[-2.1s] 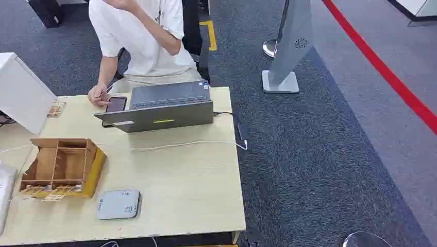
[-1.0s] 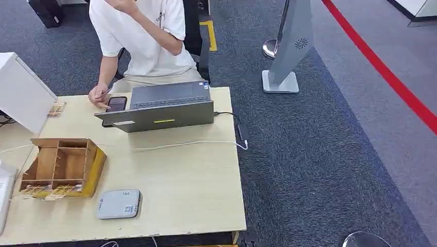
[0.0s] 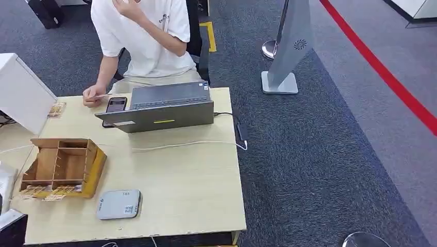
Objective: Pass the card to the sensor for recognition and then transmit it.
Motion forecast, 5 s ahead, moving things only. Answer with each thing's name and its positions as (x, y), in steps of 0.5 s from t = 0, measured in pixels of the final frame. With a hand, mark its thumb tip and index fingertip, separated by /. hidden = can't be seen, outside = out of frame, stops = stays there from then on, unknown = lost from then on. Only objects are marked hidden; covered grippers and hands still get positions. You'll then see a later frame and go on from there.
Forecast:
white ID card: (100, 96) (83, 92) (59, 106) (49, 118) (51, 124) (52, 129) (52, 130) (51, 131) (76, 152) (93, 162) (103, 179)
robot hand: (0, 197)/(0, 191) (37, 158)/(0, 150) (46, 142)/(1, 131) (49, 139)/(11, 128) (48, 135)/(27, 128) (48, 132)/(40, 128) (49, 133)/(42, 128) (50, 134)/(44, 128) (79, 151)/(74, 147) (97, 161)/(93, 156) (109, 177)/(105, 171)
human hand on the left: (93, 97)/(98, 102) (70, 96)/(74, 102) (50, 104)/(50, 109) (45, 111)/(41, 115) (48, 117)/(44, 121) (54, 120)/(51, 123) (74, 111)/(79, 114) (94, 103)/(107, 106) stops
human hand on the right: (128, 0)/(113, 0) (135, 0)/(126, 0) (137, 0)/(128, 0) (136, 0)/(127, 0) (135, 0)/(126, 0) (134, 0)/(125, 0) (132, 0)/(123, 0) (130, 0)/(121, 0) stops

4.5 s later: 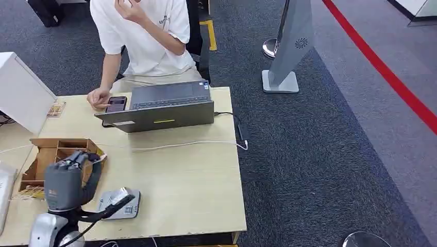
white ID card: (93, 162) (103, 179) (114, 195) (121, 205) (124, 205) (126, 201) (118, 184) (99, 142) (80, 99) (77, 96) (76, 108)
robot hand: (97, 161)/(93, 156) (109, 177)/(105, 171) (121, 192)/(117, 186) (129, 201)/(125, 195) (131, 201)/(128, 195) (132, 196)/(128, 189) (125, 180)/(122, 173) (106, 141)/(102, 135) (84, 104)/(80, 94) (84, 109)/(73, 85) (95, 125)/(73, 86)
human hand on the left: (95, 104)/(110, 106) (95, 104)/(109, 107) (95, 104)/(108, 108) (96, 104)/(108, 109) (96, 104)/(108, 108) (96, 104)/(109, 109) (90, 101)/(105, 106) (82, 96)/(95, 103) (79, 92)/(83, 100) (76, 93)/(74, 99) (77, 104)/(74, 107)
human hand on the right: (128, 0)/(117, 0) (128, 0)/(118, 0) (128, 0)/(118, 0) (129, 0)/(119, 0) (129, 0)/(121, 0) (129, 0)/(120, 0) (132, 0)/(125, 0) (142, 0)/(134, 0) (152, 0)/(143, 0) (159, 0)/(150, 0) (155, 0)/(146, 0)

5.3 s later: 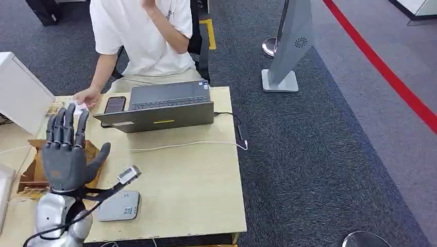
robot hand: (107, 145)/(86, 112) (119, 201)/(104, 176) (103, 216)/(92, 192) (82, 222)/(71, 194) (64, 227)/(55, 197) (49, 230)/(39, 197) (47, 226)/(35, 191) (63, 213)/(52, 180) (68, 207)/(57, 175) (57, 206)/(45, 173) (53, 207)/(42, 175)
human hand on the left: (79, 103)/(74, 106) (78, 104)/(69, 108) (82, 109)/(78, 115) (92, 104)/(99, 108) (96, 101)/(108, 105) (96, 101)/(108, 105) (96, 102)/(108, 105) (96, 102)/(110, 106) (98, 102)/(108, 107) (98, 102)/(106, 106) (98, 102)/(109, 109)
human hand on the right: (147, 0)/(140, 0) (133, 0)/(125, 0) (132, 0)/(124, 0) (130, 0)/(122, 0) (129, 0)/(122, 0) (130, 0)/(123, 0) (131, 0)/(123, 0) (129, 0)/(121, 0) stops

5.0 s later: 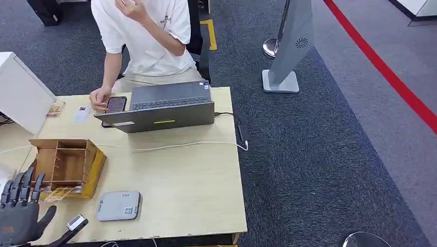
yellow patterned card: (59, 193) (59, 193) (59, 193) (59, 193) (59, 193) (62, 190) (66, 187) (84, 176) (80, 133) (73, 98) (71, 84)
robot hand: (53, 207)/(42, 175) (51, 207)/(38, 174) (52, 208)/(41, 175) (49, 206)/(43, 184) (46, 203)/(45, 193) (49, 199)/(48, 192) (55, 195)/(52, 188) (71, 185)/(72, 178) (63, 144)/(67, 136) (59, 103)/(61, 95) (66, 90)/(54, 64)
human hand on the left: (98, 102)/(109, 109) (98, 102)/(107, 106) (97, 102)/(107, 109) (96, 102)/(107, 108) (96, 102)/(107, 107) (96, 102)/(107, 106) (96, 102)/(107, 106) (96, 102)/(107, 106) (83, 85)/(95, 101) (68, 79)/(75, 88) (68, 77)/(71, 86)
human hand on the right: (128, 0)/(118, 0) (126, 0)/(116, 0) (126, 0)/(116, 0) (127, 0)/(117, 0) (127, 0)/(117, 0) (127, 0)/(117, 0) (127, 0)/(117, 0) (128, 0)/(118, 0) (138, 0)/(129, 0) (147, 0)/(138, 0) (145, 0)/(138, 0)

